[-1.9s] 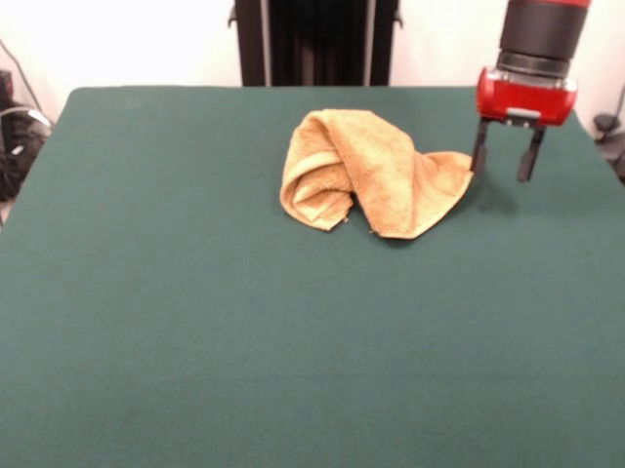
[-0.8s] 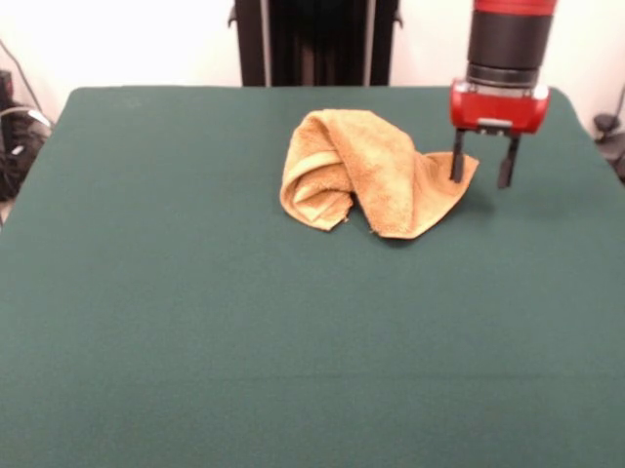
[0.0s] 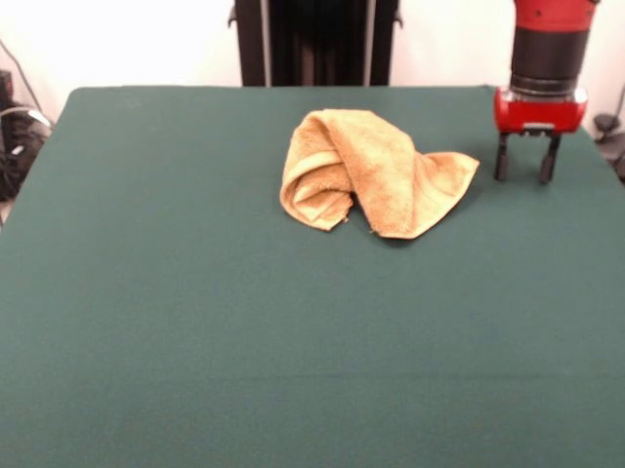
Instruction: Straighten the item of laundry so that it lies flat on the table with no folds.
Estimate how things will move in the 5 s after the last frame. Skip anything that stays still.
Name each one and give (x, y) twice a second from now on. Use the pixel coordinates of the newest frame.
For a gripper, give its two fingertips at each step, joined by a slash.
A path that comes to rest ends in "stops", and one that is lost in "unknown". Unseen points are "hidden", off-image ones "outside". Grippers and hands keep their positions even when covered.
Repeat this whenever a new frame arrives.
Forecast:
gripper: (546, 182)/(513, 181) (542, 176)/(508, 176) (525, 171)/(492, 171) (525, 172)/(493, 173) (524, 166)/(492, 167) (498, 145)/(466, 144) (485, 130)/(453, 129) (499, 136)/(468, 135) (499, 143)/(468, 142) (499, 145)/(468, 144) (516, 138)/(486, 138)

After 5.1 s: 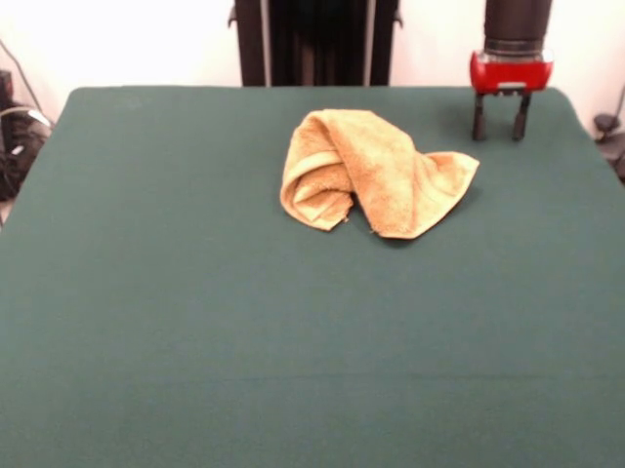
gripper: (518, 139)/(489, 139) (518, 139)/(488, 139) (491, 135)/(461, 133) (469, 126)/(438, 122) (476, 141)/(443, 138) (484, 160)/(451, 157) (484, 184)/(451, 180) stops

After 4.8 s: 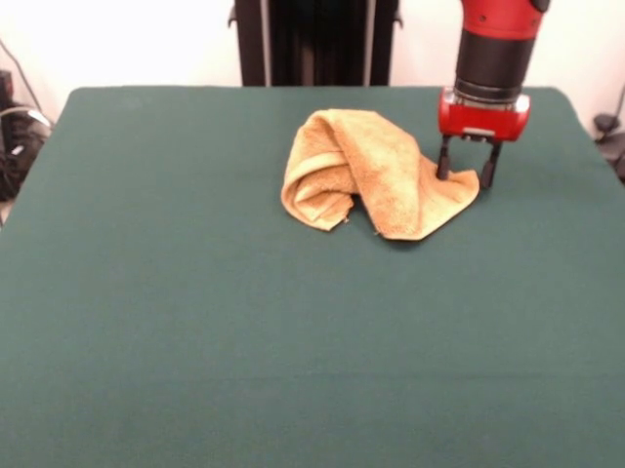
orange towel: (374, 175) (375, 175) (376, 175) (376, 175) (376, 174) (379, 170) (390, 153) (424, 116) (468, 97) (511, 74) (468, 46)
gripper: (484, 188)/(452, 183) (473, 188)/(452, 184) (461, 186)/(461, 186) (461, 186)/(461, 186) (462, 186)/(461, 186) (467, 178)/(466, 178) (486, 115)/(486, 115) (508, 5)/(508, 5) outside outside outside

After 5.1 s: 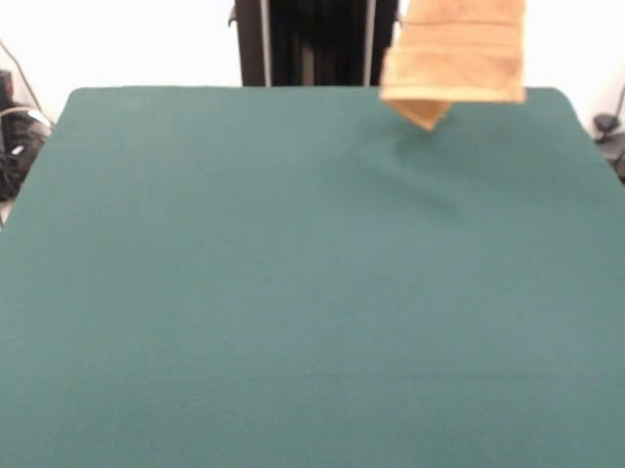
orange towel: (457, 41) (387, 63) (335, 76) (283, 96) (254, 112) (256, 117) (266, 110) (276, 89) (289, 90) (283, 117) (260, 157)

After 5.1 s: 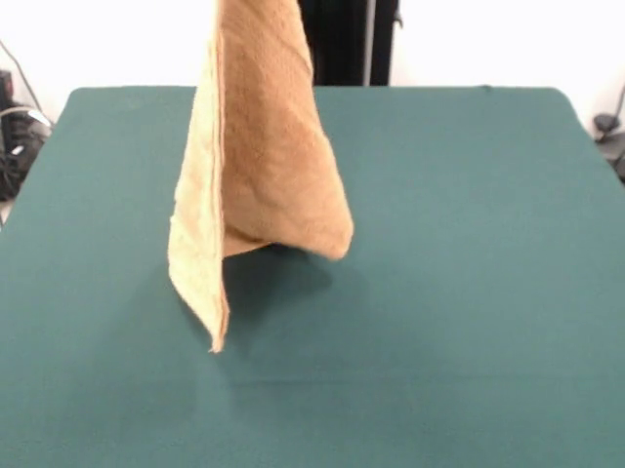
orange towel: (254, 169) (246, 187) (259, 175) (303, 174) (327, 220) (326, 256) (347, 278) (361, 289) (349, 287) (329, 278) (337, 280)
gripper: outside outside outside outside (410, 8)/(409, 8) (394, 76)/(394, 76) (498, 162)/(498, 162) (568, 210)/(568, 210) (437, 176)/(437, 176) (348, 106)/(348, 106) (484, 126)/(484, 127)

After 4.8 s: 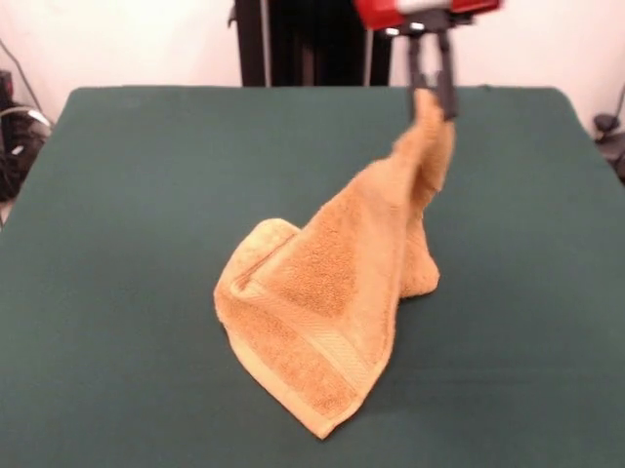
orange towel: (333, 276) (343, 286) (339, 303) (369, 315) (425, 343) (463, 368) (470, 374) stops
gripper: (432, 116)/(432, 116) (494, 158)/(494, 158) (480, 230)/(479, 230) (530, 273)/(529, 274) outside outside outside outside outside outside outside

